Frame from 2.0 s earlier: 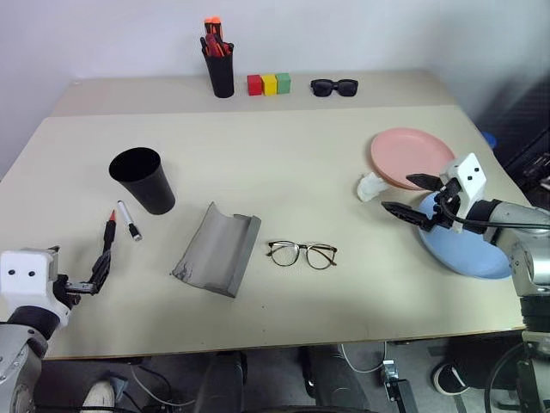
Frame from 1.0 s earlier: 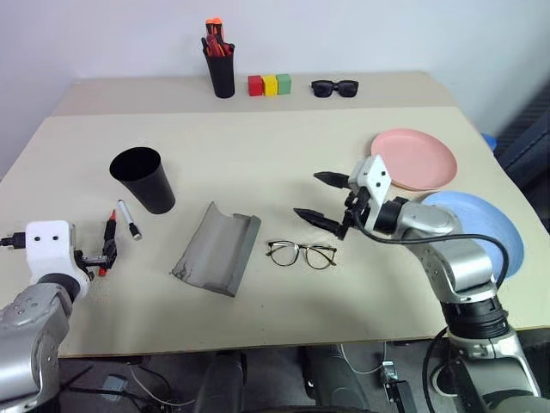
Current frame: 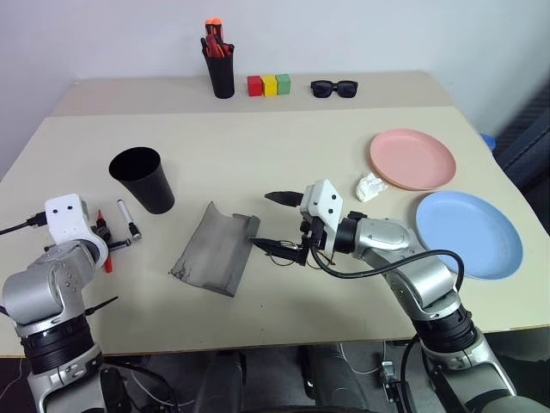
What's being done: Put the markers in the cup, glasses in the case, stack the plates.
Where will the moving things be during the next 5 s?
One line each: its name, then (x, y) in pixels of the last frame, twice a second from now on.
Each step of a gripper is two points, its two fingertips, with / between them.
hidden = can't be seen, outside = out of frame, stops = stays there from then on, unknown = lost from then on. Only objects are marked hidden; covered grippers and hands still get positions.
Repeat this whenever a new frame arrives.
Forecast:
red and black pen: (104, 241) (71, 89) (109, 102) hidden (107, 207) (107, 207) (99, 204) (63, 185) (113, 100) (114, 124) (148, 177)
left gripper: (97, 231)/(106, 228) (64, 83)/(73, 81) (104, 96)/(114, 95) (74, 102)/(115, 99) (64, 126)/(105, 122) (57, 211)/(97, 207) (84, 209)/(111, 207) (65, 194)/(73, 191) (110, 108)/(119, 107) (113, 134)/(122, 132) (70, 152)/(99, 146)
right gripper: (264, 195)/(248, 239) (251, 144)/(225, 185) (233, 140)/(205, 182) (233, 143)/(207, 185) (232, 145)/(206, 187) (234, 151)/(209, 193) (237, 156)/(212, 198) (238, 165)/(217, 209) (235, 161)/(212, 204) stops

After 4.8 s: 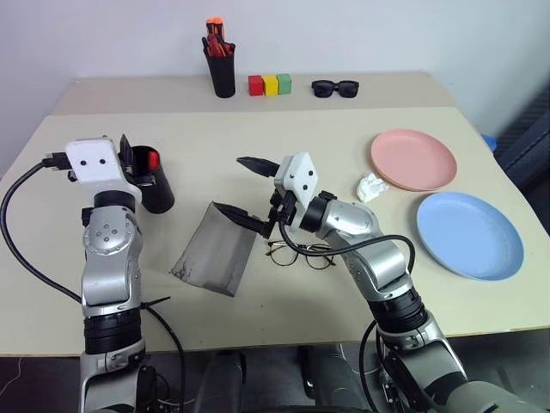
white marker with black cap: hidden (130, 220) hidden hidden (129, 114) hidden (136, 188) stops
gray glasses case: (217, 250) (217, 250) (217, 250) (217, 250) (217, 250) (217, 250) (217, 250) (227, 237) (241, 219) (260, 211) (257, 209)
left gripper: (104, 136)/(124, 133) (19, 176)/(63, 165) (67, 200)/(91, 193) (63, 193)/(71, 189) (116, 136)/(125, 134) (121, 125)/(145, 122) (189, 199)/(219, 213) (222, 225)/(245, 240) (235, 227)/(247, 236) (251, 231)/(254, 237) (241, 216)/(242, 234)
right gripper: (236, 159)/(213, 202) (236, 159)/(214, 203) (236, 160)/(213, 204) (235, 162)/(212, 206) (233, 162)/(211, 206) (233, 162)/(211, 206) (290, 191)/(276, 235) (307, 206)/(296, 250) (304, 215)/(295, 257) (306, 224)/(298, 264) (305, 222)/(298, 260)

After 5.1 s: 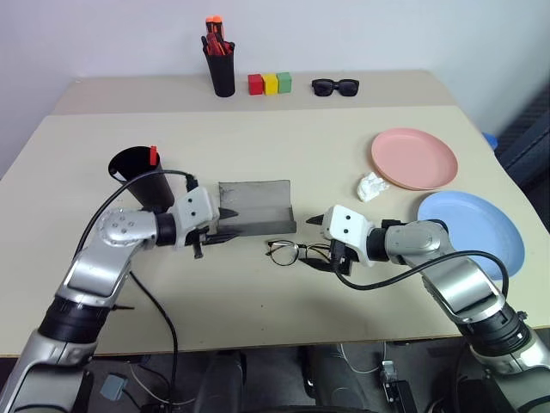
gray glasses case: (256, 208) (256, 208) (256, 208) (255, 207) (254, 206) (256, 207) (260, 207) (260, 207) (262, 217) (263, 229) (265, 239)
clear-lens eyeglasses: (302, 254) (304, 246) (304, 246) (304, 244) (275, 214) (255, 206) (263, 215) (266, 217) hidden hidden hidden
left gripper: (239, 213)/(240, 234) (216, 230)/(227, 244) (218, 246)/(228, 262) (222, 249)/(233, 264) (199, 239)/(213, 253) (187, 243)/(201, 255) (194, 232)/(200, 236) (235, 168)/(241, 171) (249, 175)/(255, 179) (254, 204)/(259, 209) (259, 231)/(263, 237)
right gripper: (305, 221)/(298, 259) (301, 238)/(301, 244) (303, 228)/(301, 250) (302, 232)/(301, 240) (278, 202)/(278, 207) (257, 197)/(258, 202) (260, 185)/(261, 212) (289, 188)/(284, 219) (315, 184)/(305, 212) (338, 178)/(324, 202) (373, 169)/(354, 189)

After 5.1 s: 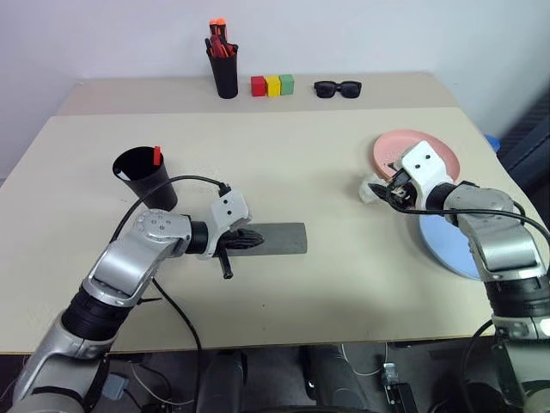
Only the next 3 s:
pink plate: (413, 159) (416, 154) (434, 147) (455, 194) (472, 231) stops
crumpled white tissue: (371, 187) (371, 187) (371, 187) (371, 187) (371, 187) (375, 181) (451, 222)
left gripper: (260, 235)/(264, 241) (258, 214)/(262, 218) (264, 214)/(269, 218) (275, 217)/(279, 221) (276, 217)/(280, 220) (268, 216)/(272, 219) (267, 218)/(271, 222)
right gripper: (388, 164)/(368, 183) (400, 176)/(398, 185) (407, 168)/(403, 178) (395, 174)/(385, 188) (379, 180)/(362, 198) (376, 182)/(368, 189) (455, 218)/(442, 227)

